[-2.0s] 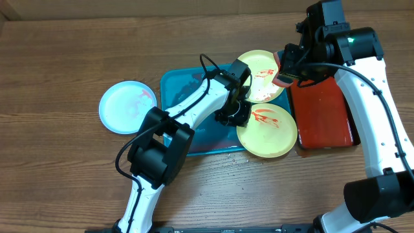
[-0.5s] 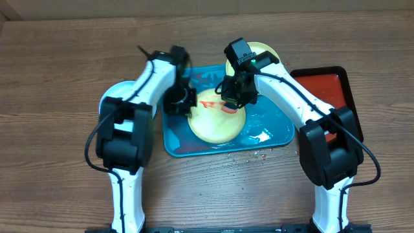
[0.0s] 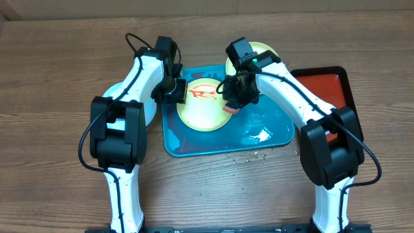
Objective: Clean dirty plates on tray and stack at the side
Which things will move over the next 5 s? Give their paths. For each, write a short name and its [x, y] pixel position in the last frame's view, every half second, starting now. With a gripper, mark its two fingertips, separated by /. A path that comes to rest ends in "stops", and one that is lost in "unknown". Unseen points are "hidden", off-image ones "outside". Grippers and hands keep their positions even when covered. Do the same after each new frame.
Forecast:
yellow plate with red streak: [205, 104] [205, 104] [205, 104] [206, 104] [211, 105] [219, 110] [210, 115] [205, 120] stops
pink sponge: [231, 104] [232, 104] [233, 104] [234, 104] [234, 104] [235, 104] [234, 102] [228, 107] [217, 118] [210, 123] [207, 125]
robot's left gripper: [169, 103]/[184, 103] [171, 116]/[188, 112] [160, 105]/[181, 96] [184, 122]/[198, 110] [192, 125]/[199, 119] [195, 125]/[195, 125] [177, 116]/[177, 116] [177, 122]/[177, 122] [178, 126]/[178, 126] stops
robot's right gripper: [232, 101]/[232, 101] [232, 101]/[233, 102] [235, 100]/[235, 100] [235, 100]/[235, 100] [236, 102]/[236, 102] [236, 102]/[236, 102] [234, 100]/[234, 100] [228, 100]/[228, 100] [228, 118]/[228, 118] [212, 111]/[212, 111] [213, 130]/[213, 130]

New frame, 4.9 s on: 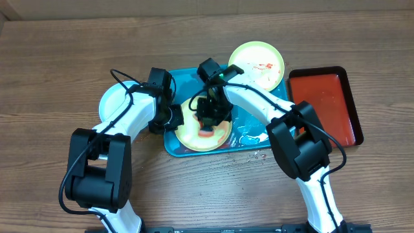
pink sponge: [204, 126] [222, 121] [196, 117] [214, 124] [218, 115] [202, 113] [199, 118] [230, 119] [199, 136] [209, 118] [224, 97]
robot's right gripper: [207, 127]/[207, 127] [224, 116]/[224, 116] [193, 117]/[193, 117] [210, 133]/[210, 133] [224, 109]/[224, 109] [194, 109]/[194, 109] [198, 115]/[198, 115] [235, 117]/[235, 117] [198, 136]/[198, 136] [189, 121]/[189, 121] [221, 96]/[221, 96]

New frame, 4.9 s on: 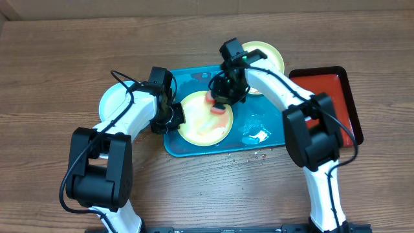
yellow plate with red streak: [205, 118] [202, 113] [190, 102] [187, 78] [186, 74] [191, 105] [129, 91] [128, 99] [127, 107] stops
pink sponge: [216, 104] [254, 72] [292, 62] [295, 63] [295, 63] [295, 63] [295, 63] [295, 63] [295, 63] [295, 65] [295, 66]
robot's left gripper: [178, 128]/[178, 127] [174, 116]/[174, 116] [164, 90]/[164, 90] [170, 76]/[170, 76] [173, 74]/[173, 74] [167, 94]/[167, 94] [98, 104]/[98, 104] [94, 121]/[100, 115] [97, 101]/[121, 88] [188, 61]/[217, 60] [217, 72]/[244, 71]
robot's right gripper: [218, 101]/[218, 101] [256, 68]/[256, 68] [295, 64]/[295, 64] [298, 66]/[298, 66] [298, 66]/[298, 66] [298, 66]/[298, 66] [298, 66]/[298, 66] [298, 65]/[298, 65] [298, 65]/[298, 65] [298, 67]/[298, 67] [298, 69]/[298, 69]

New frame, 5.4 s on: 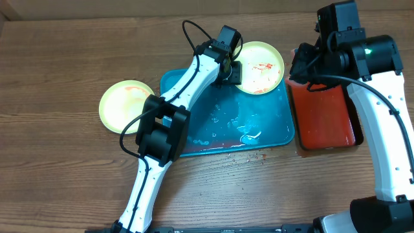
yellow plate with red spots: [256, 67] [236, 84] [216, 101] [223, 107] [225, 113] [226, 113] [226, 113] [226, 113] [220, 109] [216, 102] [212, 98]
pink sponge: [296, 68] [274, 77] [252, 87] [239, 95] [240, 108] [216, 119] [233, 121] [237, 119] [207, 123] [219, 118] [230, 100]
robot's left gripper: [224, 79]/[237, 79] [212, 95]/[212, 95] [191, 107]/[191, 107] [197, 116]/[197, 116] [200, 121]/[200, 121] [200, 121]/[200, 121] [200, 120]/[200, 120] [201, 120]/[201, 120] [193, 114]/[193, 114] [192, 113]/[192, 113] [185, 109]/[185, 108]
robot's right gripper: [298, 70]/[299, 70] [297, 70]/[298, 70] [252, 83]/[252, 83] [240, 92]/[240, 92] [241, 106]/[241, 106] [215, 120]/[215, 120] [246, 119]/[246, 119] [243, 118]/[243, 118] [204, 123]/[204, 123] [227, 121]/[227, 121] [233, 101]/[234, 101]

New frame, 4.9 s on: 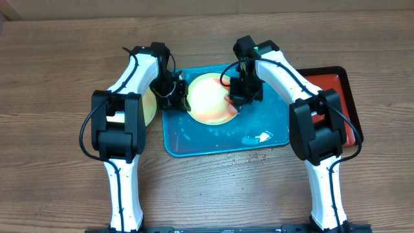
yellow plate with red spots: [213, 98] [211, 98] [213, 100] [219, 107] [223, 107] [223, 107] [223, 106] [223, 106] [223, 105] [214, 102] [204, 99]
pink sponge: [232, 103] [223, 90] [208, 91] [216, 107] [239, 106] [226, 108] [214, 109] [236, 106] [238, 83] [248, 76] [262, 75]
robot's left gripper: [187, 109]/[187, 109] [186, 108]/[187, 108] [187, 107]/[187, 107] [194, 109]/[194, 109] [196, 108]/[196, 108] [196, 108]/[196, 108] [195, 108]/[195, 108] [195, 108]/[195, 108] [195, 108]/[195, 108] [188, 106]/[200, 105] [186, 108]/[186, 108]
robot's right gripper: [236, 104]/[236, 104] [226, 89]/[226, 89] [204, 96]/[204, 96] [218, 110]/[218, 110] [246, 98]/[246, 98] [214, 98]/[214, 98] [216, 111]/[217, 111] [244, 105]/[244, 105] [237, 79]/[237, 79] [268, 69]/[268, 69] [270, 70]/[270, 70]

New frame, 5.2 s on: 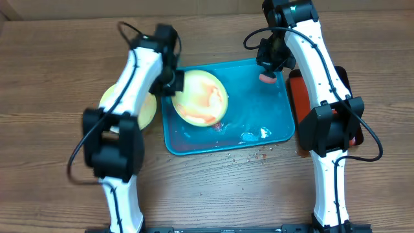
yellow plate with red spots: [200, 98] [186, 81] [182, 77] [179, 66] [171, 57] [151, 52] [125, 56] [102, 71] [118, 99] [121, 101] [124, 104]
pink sponge: [268, 74] [268, 74] [268, 74] [268, 74] [268, 75] [268, 75] [268, 75] [268, 75] [268, 75] [287, 80] [306, 85]
robot's left gripper: [173, 94]/[173, 94] [155, 81]/[155, 81] [165, 70]/[165, 70] [168, 66]/[168, 66] [150, 63]/[150, 63] [130, 62]/[130, 62] [114, 69]/[114, 69] [67, 86]/[68, 85] [95, 111]/[95, 111] [91, 125]/[108, 110] [90, 94]/[117, 79]
robot's right gripper: [270, 70]/[270, 70] [270, 71]/[270, 71] [270, 71]/[270, 71] [270, 71]/[270, 71] [270, 72]/[271, 72] [271, 72]/[271, 72] [271, 72]/[271, 72] [270, 71]/[270, 71] [270, 71]/[270, 71] [270, 71]/[270, 71] [290, 73]/[290, 73]

